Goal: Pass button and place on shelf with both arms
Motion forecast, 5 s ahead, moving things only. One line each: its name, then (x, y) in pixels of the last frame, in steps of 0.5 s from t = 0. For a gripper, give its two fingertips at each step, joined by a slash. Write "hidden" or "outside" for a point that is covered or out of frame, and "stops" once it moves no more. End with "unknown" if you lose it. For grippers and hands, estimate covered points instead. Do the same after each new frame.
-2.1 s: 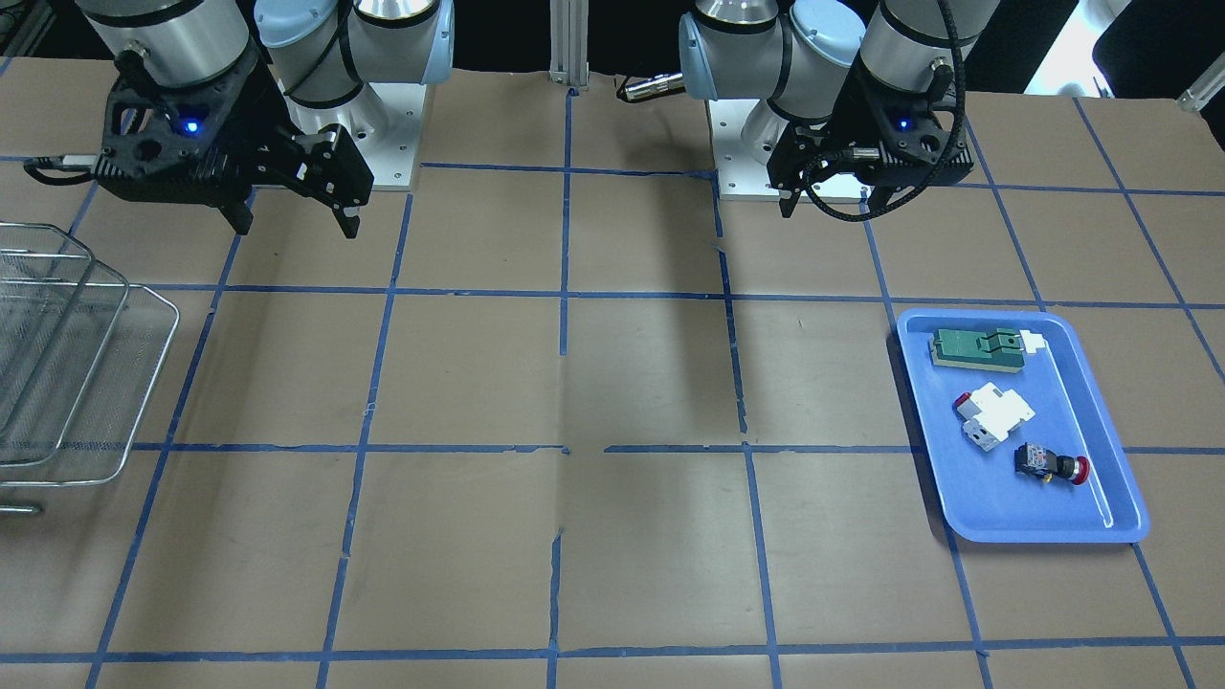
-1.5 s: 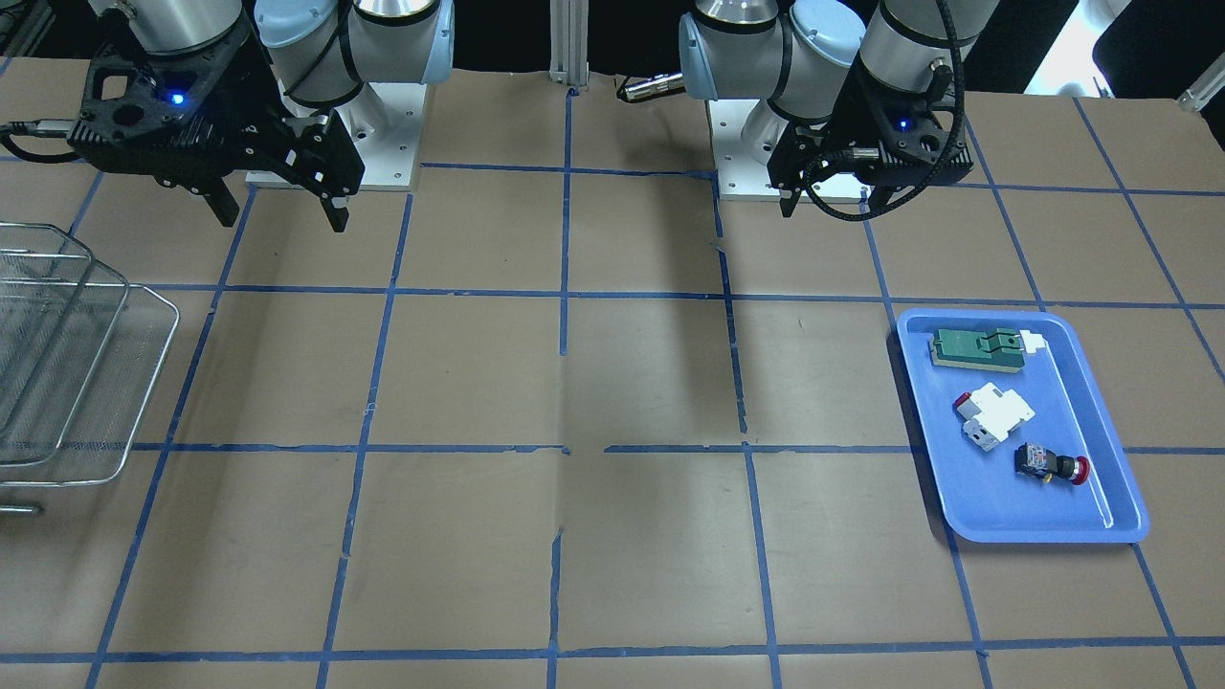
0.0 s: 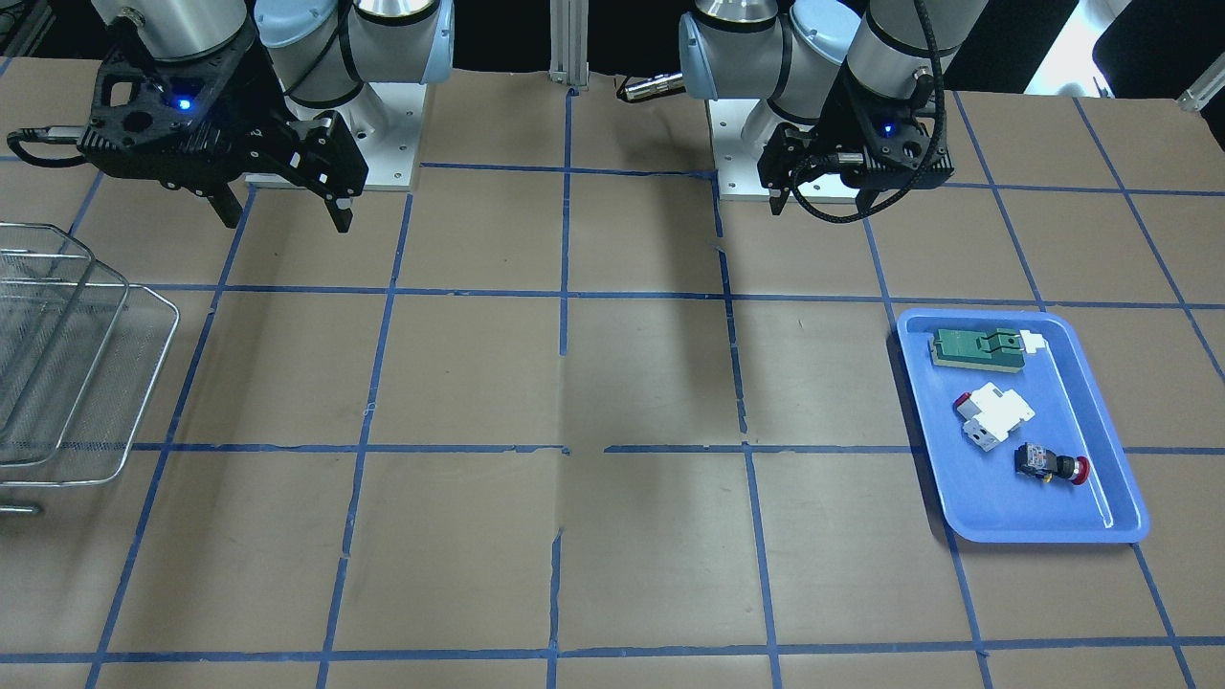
robot's left gripper: (855, 209)/(777, 210) (867, 232)/(790, 236) (942, 261)/(874, 279) (1033, 279)/(987, 314) (1102, 324)/(1083, 371) (1129, 364)/(1132, 418) (1117, 399)/(1125, 456) (1087, 411)/(1097, 469) (1068, 425)/(1081, 484) (1066, 437)/(1076, 487) (1067, 450)/(1073, 476)

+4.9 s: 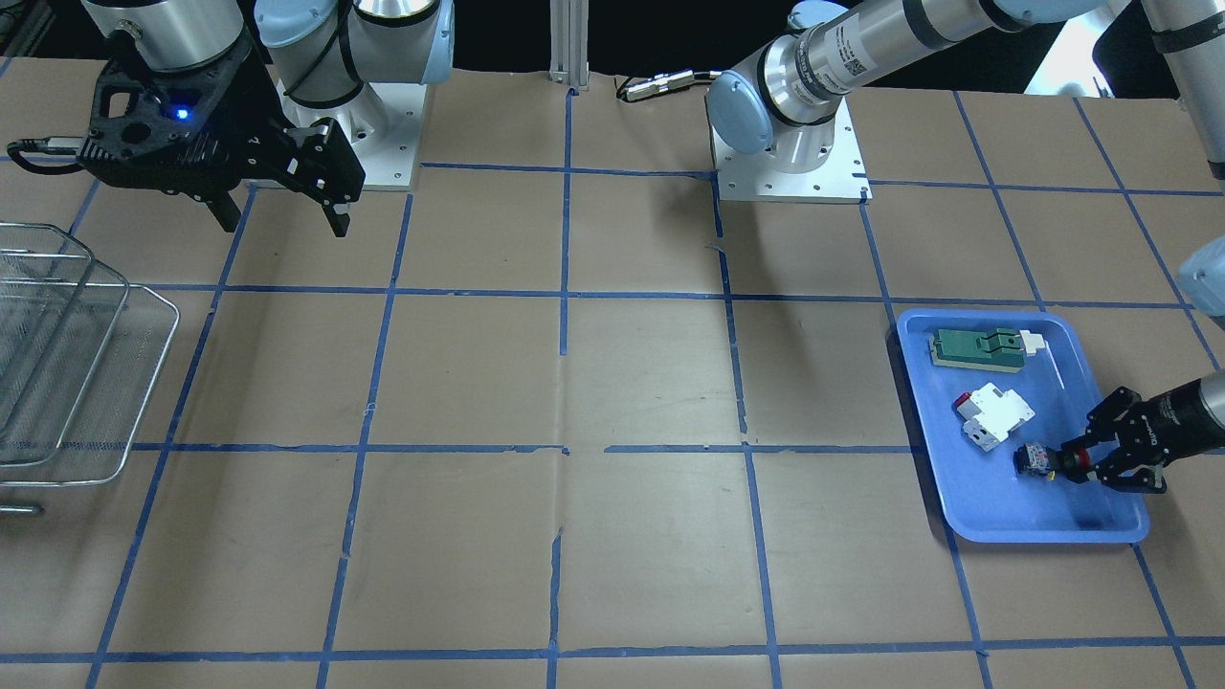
black push button with red cap: (1051, 463) (997, 436) (943, 409) (889, 382) (750, 359) (605, 336) (515, 317) (489, 302) (462, 288) stops
robot's left gripper: (1065, 450)/(1071, 477) (1073, 446)/(1080, 473) (1037, 417)/(1045, 446) (907, 372)/(912, 405) (707, 310)/(705, 342) (579, 312)/(577, 344) (535, 307)/(534, 339) (503, 288)/(500, 320) (489, 280)/(486, 312) stops
robot's right gripper: (338, 235)/(237, 231) (338, 235)/(237, 231) (337, 236)/(236, 232) (291, 253)/(190, 247) (178, 295)/(91, 300) (189, 295)/(144, 310) (246, 274)/(233, 296) (361, 251)/(341, 280) (420, 275)/(393, 299) (451, 265)/(422, 290) (462, 271)/(443, 286)

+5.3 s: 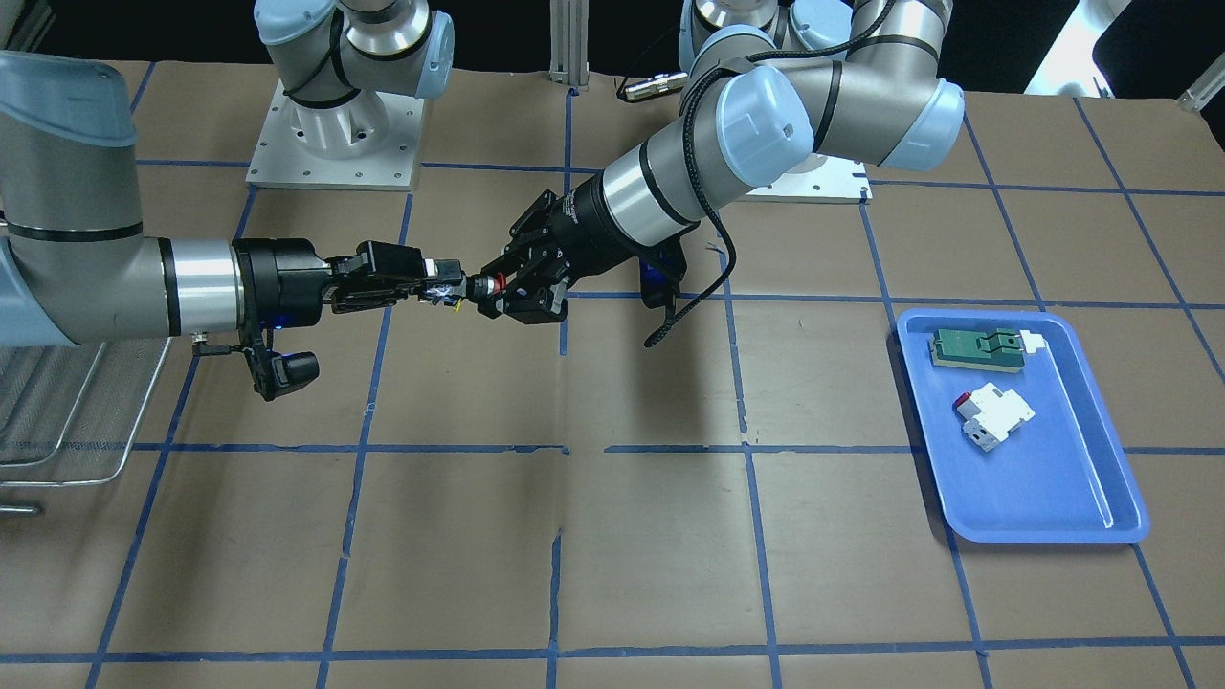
black push button with red cap: (461, 287) (358, 310) (256, 333) (153, 357) hidden hidden hidden hidden hidden hidden hidden
robot's left gripper: (487, 279)/(484, 310) (496, 266)/(492, 323) (584, 312)/(583, 379) (774, 360)/(741, 407) (881, 289)/(806, 313) (889, 237)/(810, 256) (884, 221)/(802, 229) (890, 211)/(806, 215) (888, 206)/(804, 210) stops
robot's right gripper: (460, 274)/(448, 284) (456, 275)/(445, 284) (398, 291)/(383, 300) (166, 335)/(137, 342) outside outside outside outside outside (94, 228)/outside (300, 198)/(192, 192)

